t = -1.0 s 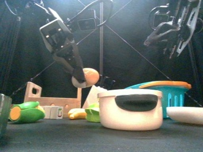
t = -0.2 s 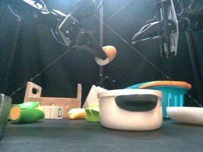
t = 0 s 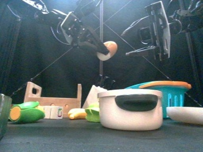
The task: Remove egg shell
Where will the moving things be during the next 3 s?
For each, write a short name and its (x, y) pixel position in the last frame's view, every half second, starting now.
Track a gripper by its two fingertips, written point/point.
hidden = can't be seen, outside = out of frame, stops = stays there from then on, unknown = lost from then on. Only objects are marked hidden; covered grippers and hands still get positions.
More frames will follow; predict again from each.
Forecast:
toy egg with brown half shell: (107, 51) (111, 50) (113, 55) (113, 57) (114, 56) stops
left gripper: (108, 53)/(105, 49) (113, 52)/(109, 48) (115, 57)/(111, 53) (114, 59)/(111, 55) (115, 58)/(112, 54) stops
right gripper: (122, 35)/(126, 54) (111, 37)/(116, 56) (108, 42)/(117, 60) (107, 44)/(116, 61) (110, 46)/(116, 66) (110, 46)/(116, 63) (110, 46)/(117, 62)

